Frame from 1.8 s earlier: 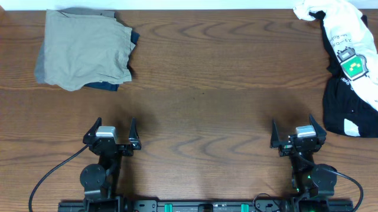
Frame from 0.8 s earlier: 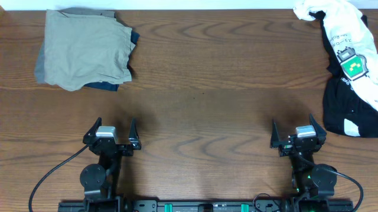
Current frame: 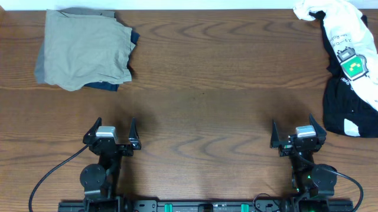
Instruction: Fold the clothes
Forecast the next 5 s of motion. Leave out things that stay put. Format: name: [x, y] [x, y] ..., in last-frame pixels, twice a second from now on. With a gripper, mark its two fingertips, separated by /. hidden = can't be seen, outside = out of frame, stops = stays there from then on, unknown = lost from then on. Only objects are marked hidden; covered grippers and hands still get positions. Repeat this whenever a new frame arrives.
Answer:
white printed t-shirt: [353, 50] [353, 50] [353, 50] [353, 50] [353, 50] [353, 50] [353, 50] [353, 50] [353, 50] [354, 51] [313, 57]
robot's left gripper: [103, 119]/[134, 119] [103, 119]/[134, 119] [103, 119]/[134, 119] [105, 116]/[136, 117] [110, 80]/[139, 80] [128, 70]/[154, 72] [129, 71]/[155, 74] [129, 71]/[155, 74] [129, 70]/[155, 72] stops
robot's right gripper: [274, 120]/[308, 115] [274, 120]/[308, 115] [274, 120]/[308, 115] [276, 113]/[310, 109] [275, 67]/[308, 64] [299, 50]/[330, 52] [351, 78]/[375, 93] [359, 84]/[377, 97] [363, 93]/[363, 93] [365, 79]/[365, 79] [318, 45]/[318, 45]

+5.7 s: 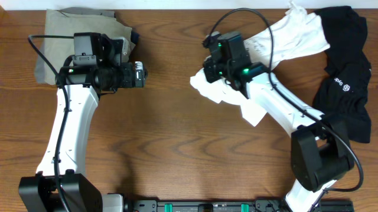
white printed t-shirt: [259, 64] [242, 64] [227, 64] [227, 64] [227, 64] [227, 64] [227, 64] [226, 66] [224, 70] [222, 75] [220, 78]
robot's left gripper: [120, 73]/[147, 74] [120, 76]/[147, 76] [163, 77]/[188, 86] [200, 95]/[221, 110] [206, 101]/[223, 121] [210, 100]/[223, 120] [217, 108]/[223, 117] [199, 107]/[199, 107] [171, 67]/[172, 67] [174, 74]/[174, 74] [175, 77]/[176, 77]
robot's right gripper: [204, 62]/[204, 62] [176, 40]/[200, 30] [243, 37]/[271, 37] [269, 47]/[297, 50] [269, 48]/[297, 51] [270, 48]/[298, 51] [271, 51]/[299, 54] [271, 51]/[300, 55] [274, 55]/[302, 59] [273, 51]/[299, 56] [269, 57]/[293, 60]

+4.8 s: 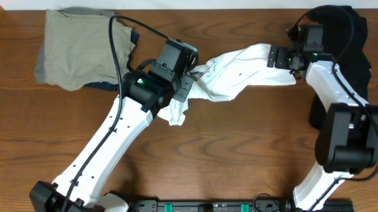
white printed t-shirt: [220, 78] [220, 78] [221, 78] [223, 82] [226, 95] [228, 106] [228, 103] [229, 100] stops
robot's left gripper: [177, 77]/[177, 77] [172, 76]/[173, 77] [172, 76]/[173, 77] [157, 71]/[158, 71] [126, 70]/[126, 70] [138, 71]/[139, 71] [151, 75]/[152, 75] stops
robot's right gripper: [269, 55]/[294, 58] [270, 59]/[289, 61] [278, 58]/[278, 58] [311, 57]/[311, 57] [335, 80]/[335, 80] [320, 84]/[320, 84] [294, 82]/[294, 82] [284, 68]/[300, 75] [288, 75]/[304, 82] [291, 85]/[304, 90] [287, 84]/[294, 86]

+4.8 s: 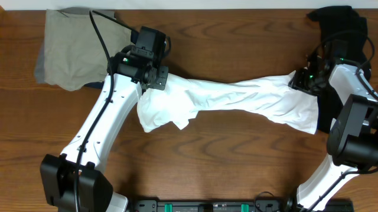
white printed t-shirt: [229, 100] [229, 100] [237, 82] [236, 82] [231, 85] [229, 85] [229, 85] [229, 85] [229, 85] [229, 85] [210, 89]
robot's left gripper: [151, 75]/[152, 75] [151, 75]/[152, 75] [130, 57]/[131, 57] [126, 55]/[127, 55] [139, 65]/[139, 65] [140, 65]/[140, 65] [140, 65]/[140, 65] [140, 64]/[141, 64] [140, 64]/[141, 64] [139, 64]/[140, 64] [117, 51]/[118, 51]
robot's right gripper: [290, 84]/[299, 88] [288, 84]/[288, 84] [332, 50]/[332, 50] [334, 56]/[334, 56] [306, 54]/[306, 54] [288, 52]/[307, 58] [291, 67]/[303, 70] [284, 73]/[292, 74] [286, 76]/[289, 76] [290, 77]/[290, 77] [337, 48]/[337, 48]

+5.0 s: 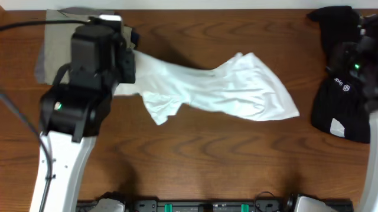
white printed t-shirt: [210, 89] [204, 97] [204, 98] [204, 99] [204, 99] [204, 99] [204, 99] [206, 96] [209, 94] stops
robot's left gripper: [117, 51]/[118, 51] [124, 57]/[125, 57] [130, 59]/[131, 59] stops
robot's right gripper: [337, 48]/[337, 48] [295, 54]/[310, 55] [244, 71]/[256, 69] [233, 81]/[242, 79] [234, 85]/[240, 83] [237, 86]/[237, 86] [244, 75]/[244, 75] [245, 78]/[253, 77] [246, 82]/[255, 80] [247, 82]/[252, 81] [245, 80]/[250, 79]

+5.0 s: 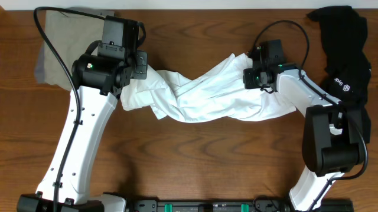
white printed t-shirt: [209, 94] [209, 94] [209, 94] [208, 93] [205, 95] [208, 113] [213, 116] [215, 102] [217, 95] stops
robot's left gripper: [130, 59]/[131, 59] [130, 59]/[131, 59] [130, 59]/[131, 59] [128, 58]/[128, 58] [92, 60]/[93, 60] [76, 84]/[78, 84] [119, 43]/[120, 43] [148, 20]/[149, 20] [155, 16]/[167, 16] [138, 32]/[163, 33] [109, 66]/[141, 64]
robot's right gripper: [245, 80]/[250, 79] [246, 83]/[246, 83] [249, 78]/[249, 78] [265, 63]/[265, 63] [317, 54]/[317, 54] [353, 78]/[353, 78] [338, 55]/[338, 55] [301, 38]/[301, 38] [290, 32]/[290, 32] [277, 32]/[299, 36] [290, 42]/[320, 50]

